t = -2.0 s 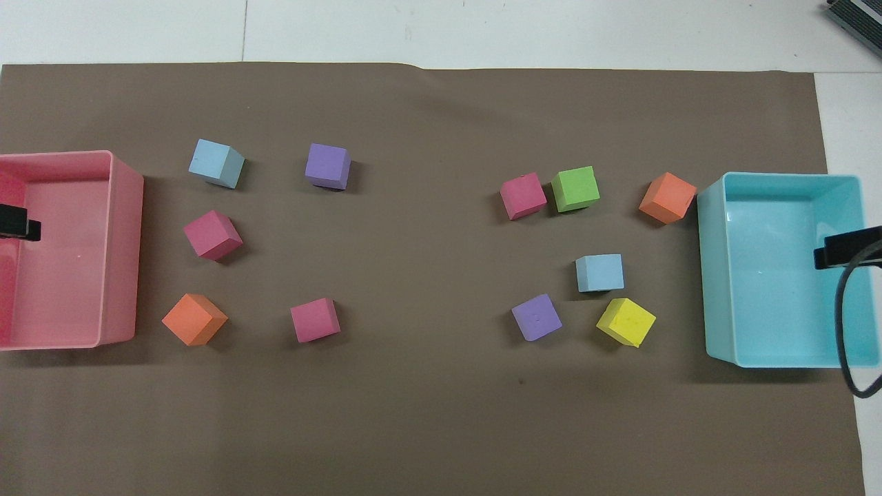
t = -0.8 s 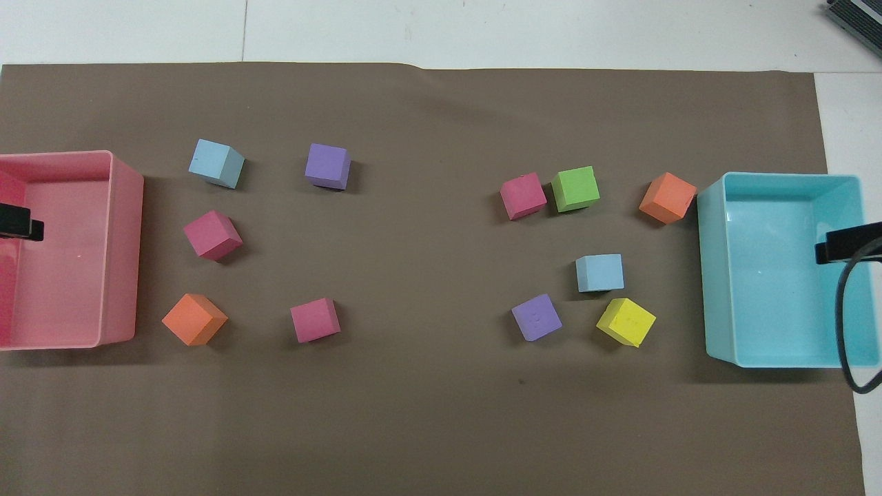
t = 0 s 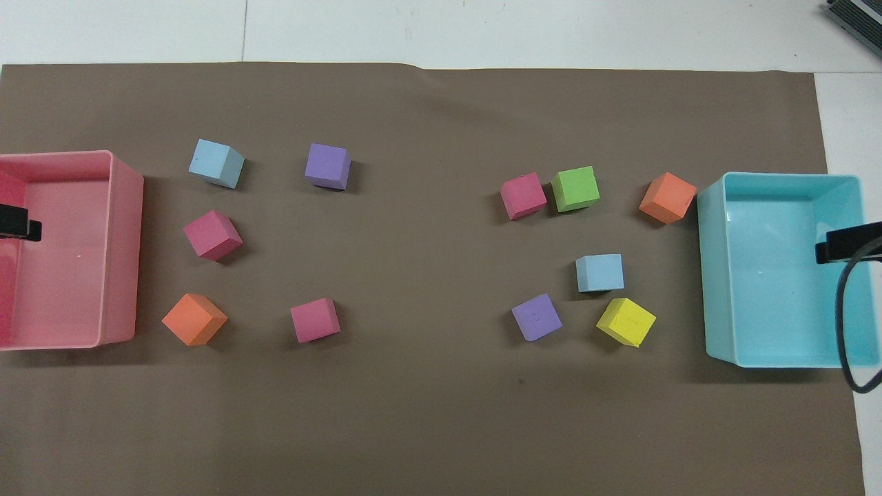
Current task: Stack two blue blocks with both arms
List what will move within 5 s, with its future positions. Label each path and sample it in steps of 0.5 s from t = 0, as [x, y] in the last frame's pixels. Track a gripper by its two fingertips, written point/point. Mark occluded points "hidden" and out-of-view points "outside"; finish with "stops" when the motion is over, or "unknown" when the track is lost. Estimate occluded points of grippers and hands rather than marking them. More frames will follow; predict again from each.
robot's right gripper: outside/[824, 252] outside/[824, 252] outside/[824, 252] outside/[824, 252] outside/[816, 258] [793, 247]/[725, 248] [676, 224]/[620, 231] [637, 250]/[589, 255] [623, 262]/[576, 265] [610, 265]/[578, 267] [614, 255]/[583, 257]

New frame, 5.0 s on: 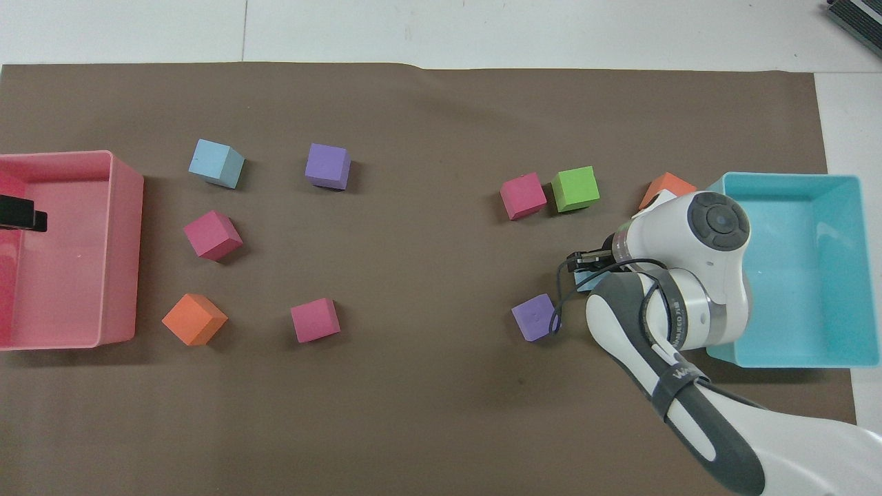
light blue block: [597, 271] [591, 229] [536, 229] hidden [420, 248] stops
robot's left gripper: [32, 219]/outside [32, 219]/outside [32, 219]/outside [37, 225]/outside [53, 219]/outside [65, 175]/outside [97, 129]/[25, 128] [167, 121]/[105, 117] [200, 126]/[144, 122] [211, 138]/[159, 133] [228, 152]/[180, 148]
robot's right gripper: [614, 255]/[583, 257] [613, 215]/[577, 219] [499, 223]/[464, 223] [440, 236]/[407, 235] [438, 238]/[407, 238] [438, 246]/[407, 248] [443, 245]/[402, 248] [459, 232]/[408, 233] [477, 224]/[431, 225] [467, 233]/[452, 234] [468, 244]/[468, 244]

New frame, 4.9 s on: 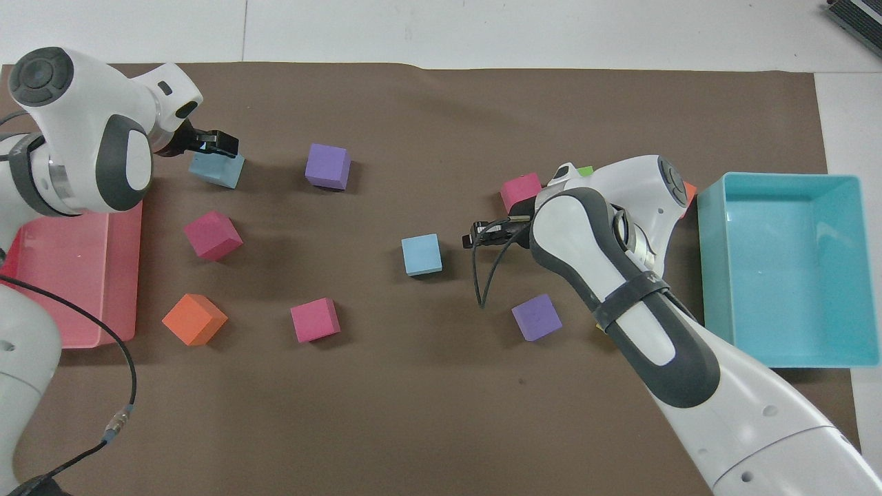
light blue block: [216, 163] [217, 163] [217, 159] [234, 152] [301, 165] [380, 204] [408, 232] [420, 247] stops
robot's left gripper: [226, 149]/[177, 145] [234, 164]/[187, 160] [229, 166]/[199, 164] [232, 151]/[201, 149] [323, 166]/[291, 169] [400, 199]/[369, 209] [419, 241]/[388, 251] [434, 249]/[403, 258] stops
robot's right gripper: [466, 242]/[466, 242] [467, 249]/[467, 249] [467, 253]/[467, 253] [466, 259]/[466, 259] stops

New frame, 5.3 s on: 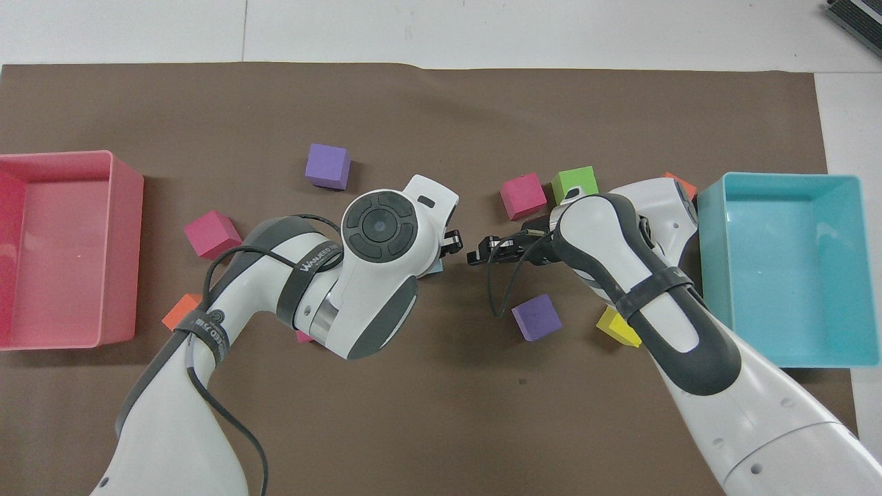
robot's left gripper: [433, 248]/[403, 258] [435, 247]/[402, 257] [436, 246]/[401, 257] [435, 246]/[401, 256] [435, 244]/[401, 255] [442, 241]/[393, 256] [443, 236]/[392, 251] [370, 219]/[312, 228] [244, 224]/[179, 224] [128, 222]/[54, 221] [44, 212]/outside
robot's right gripper: [471, 259]/[471, 259] [471, 259]/[471, 259] [471, 259]/[471, 259] [471, 259]/[471, 259] [471, 259]/[471, 259] [471, 259]/[471, 259] [473, 258]/[473, 257] [486, 246]/[486, 246] [552, 223]/[541, 224] [655, 210]/[606, 224] [758, 214]/[699, 222]

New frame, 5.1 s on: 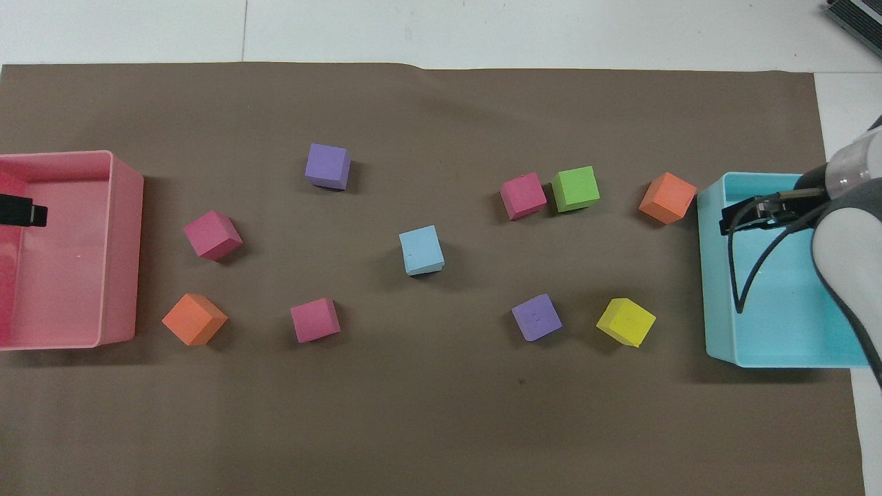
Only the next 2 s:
robot's left gripper: [29, 213]/outside [27, 237]/outside [29, 236]/outside [27, 228]/outside [26, 223]/outside
robot's right gripper: [787, 224]/[725, 226] [863, 229]/[791, 229] outside/[839, 245] outside/[834, 266] outside/[830, 267]

